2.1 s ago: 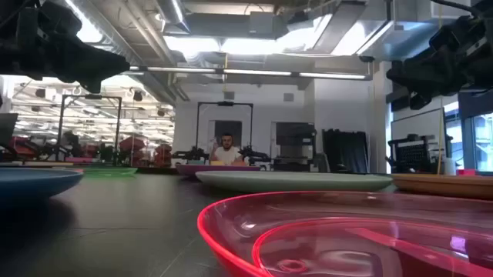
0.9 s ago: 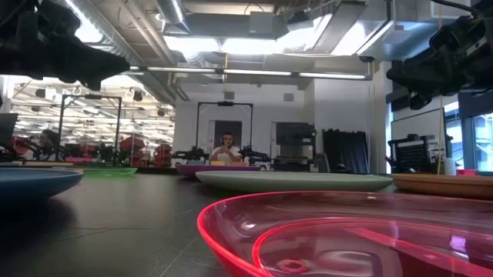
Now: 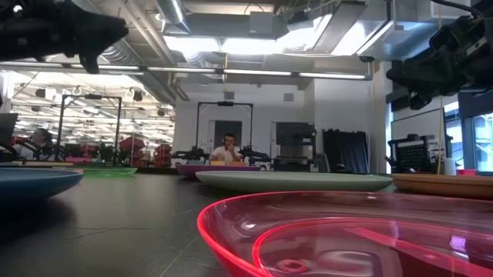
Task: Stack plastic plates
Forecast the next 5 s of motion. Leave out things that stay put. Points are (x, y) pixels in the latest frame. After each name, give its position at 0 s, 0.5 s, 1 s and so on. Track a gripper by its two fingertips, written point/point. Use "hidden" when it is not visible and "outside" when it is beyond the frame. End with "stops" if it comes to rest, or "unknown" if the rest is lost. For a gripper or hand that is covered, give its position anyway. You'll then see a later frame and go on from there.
opaque green plate: hidden hidden hidden hidden hidden hidden hidden hidden hidden (431, 51) (335, 105)
left gripper: (128, 32)/(126, 22) (130, 24)/(128, 14) (153, 31)/(151, 22) (177, 15)/(175, 10) (196, 4)/(193, 0) (196, 8)/(193, 1) (196, 9)/(193, 2) stops
right gripper: (387, 75)/(392, 64) (382, 76)/(390, 65) (370, 72)/(374, 67) (379, 66)/(385, 61) (398, 75)/(404, 69) (453, 145)/(460, 140) (487, 181)/(489, 175) (491, 182)/(491, 177) (488, 126)/(490, 122) (445, 14)/(450, 14) (321, 86)/(319, 82)

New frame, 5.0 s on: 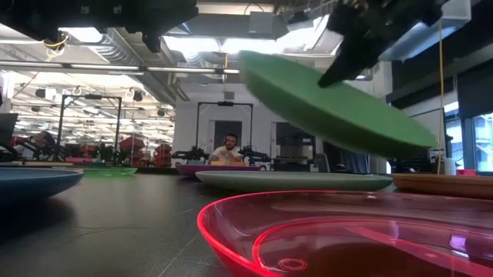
translucent pink plate: (377, 240) (377, 240) (365, 241) (353, 242) (349, 242) (348, 242) (348, 242) (348, 242) (348, 242) (352, 242) (354, 242)
opaque green plate: (335, 105) (401, 89) (435, 136) (461, 175) stops
left gripper: (198, 12)/(196, 2) (199, 13)/(196, 3) (199, 17)/(197, 6) (199, 32)/(197, 21) (187, 52)/(183, 40) (180, 56)/(179, 45) (179, 67)/(183, 57) (171, 29)/(168, 18) (158, 27)/(154, 17) (153, 25)/(149, 16) (149, 23)/(144, 15)
right gripper: (321, 86)/(319, 82) (350, 50)/(347, 45) (410, 107)/(404, 103) (455, 154)/(447, 151) (382, 106)/(381, 94) (276, 86)/(276, 72) (176, 109)/(167, 99) (122, 156)/(106, 127) (66, 164)/(43, 135) (25, 184)/(16, 156) (0, 193)/(0, 172)

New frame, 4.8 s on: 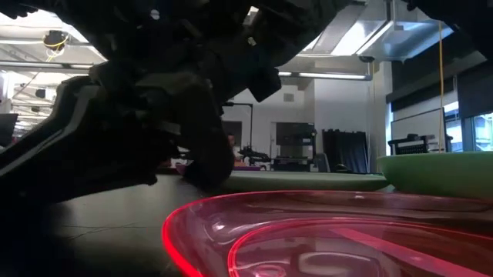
translucent pink plate: (354, 242) (354, 242) (354, 242) (354, 242) (354, 242) (354, 242) (354, 242) (354, 242) (354, 242) (247, 242) (153, 236)
opaque green plate: (458, 177) (458, 177) (458, 177) (458, 177) (458, 177) (458, 177) (458, 177) (458, 177) (457, 177) (458, 185) (434, 140)
blue plate: hidden (46, 174) (69, 132) (132, 108) (229, 130) (288, 153) (290, 170) (289, 174) stops
left gripper: (150, 23)/(146, 15) (146, 23)/(141, 15) (137, 22)/(131, 17) (133, 22)/(126, 20) (134, 25)/(126, 24) (134, 28)/(126, 26) (134, 28)/(126, 27) (134, 28)/(126, 27) (157, 11)/(150, 11) (175, 0)/(168, 0) (176, 0)/(169, 0)
right gripper: (0, 196)/(0, 169) (0, 189)/(0, 177) (68, 110)/(66, 102) (194, 45)/(190, 37) (278, 91)/(274, 84) (329, 135)/(323, 128) (340, 135)/(343, 128) (392, 123)/(392, 119) (430, 159)/(411, 155) (431, 160)/(418, 157) (386, 101)/(380, 97)

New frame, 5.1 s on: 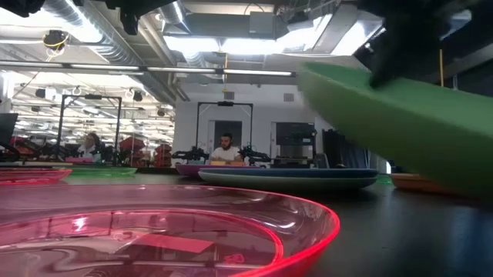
opaque green plate: (428, 128) (331, 119) (309, 139) (295, 153) (294, 157) (294, 162) stops
left gripper: (176, 0)/(169, 0) (176, 0)/(169, 0) (176, 0)/(169, 0) (179, 2)/(172, 1) (185, 8)/(180, 3) (191, 14)/(187, 6) (206, 66)/(209, 58) (203, 117)/(206, 113) (197, 154)/(205, 151) (196, 164)/(204, 160) (196, 167)/(202, 163)
right gripper: (375, 87)/(371, 82) (317, 87)/(313, 83) (306, 120)/(302, 116) (304, 134)/(300, 131) (317, 121)/(313, 117) (329, 107)/(326, 104) (312, 84)/(308, 79) (310, 114)/(306, 109) (316, 134)/(311, 130) (317, 141)/(311, 137) (316, 146)/(310, 141)

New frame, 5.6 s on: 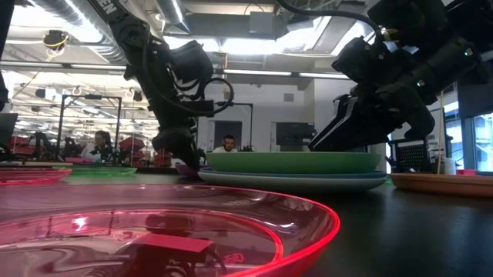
purple plate: (218, 171) (217, 170) (214, 169) (220, 161) (239, 140) (258, 119) (273, 120) (271, 133) (267, 154) hidden hidden
left gripper: (196, 172)/(200, 166) (196, 176)/(200, 169) (197, 179)/(200, 171) (205, 168)/(207, 161) (223, 140)/(225, 134) (241, 112)/(243, 106) (255, 116)/(258, 110) (254, 117)/(257, 111) (250, 101)/(254, 95) (246, 93)/(251, 85) (246, 94)/(251, 86)
right gripper: (314, 152)/(308, 146) (314, 152)/(308, 146) (314, 152)/(308, 146) (321, 143)/(314, 137) (337, 120)/(328, 113) (354, 96)/(342, 89) (369, 84)/(356, 77) (372, 90)/(359, 83) (395, 114)/(381, 108) (443, 159)/(428, 157) (438, 176)/(424, 173)

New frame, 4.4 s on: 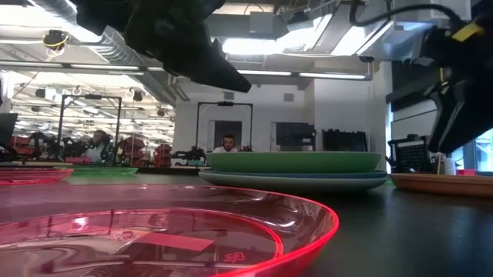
orange-brown plate: (454, 185) (454, 185) (454, 185) (445, 184) (439, 182) (380, 132) (314, 112) (303, 136) hidden hidden hidden
left gripper: (246, 93)/(251, 85) (246, 94)/(251, 86) (246, 95)/(250, 87) (246, 95)/(250, 87) (246, 95)/(250, 87) (246, 95)/(250, 87) (235, 70)/(240, 62) (215, 43)/(218, 35) (192, 55)/(196, 49) (168, 93)/(173, 89) (104, 144)/(110, 140)
right gripper: (445, 153)/(430, 150) (438, 174)/(424, 172) (437, 183)/(424, 174) (435, 185)/(428, 175) (438, 183)/(432, 175) (394, 123)/(389, 116) (342, 99)/(337, 92) (323, 131)/(317, 124) (306, 121)/(300, 114) (290, 84)/(285, 77) (282, 63)/(277, 56)

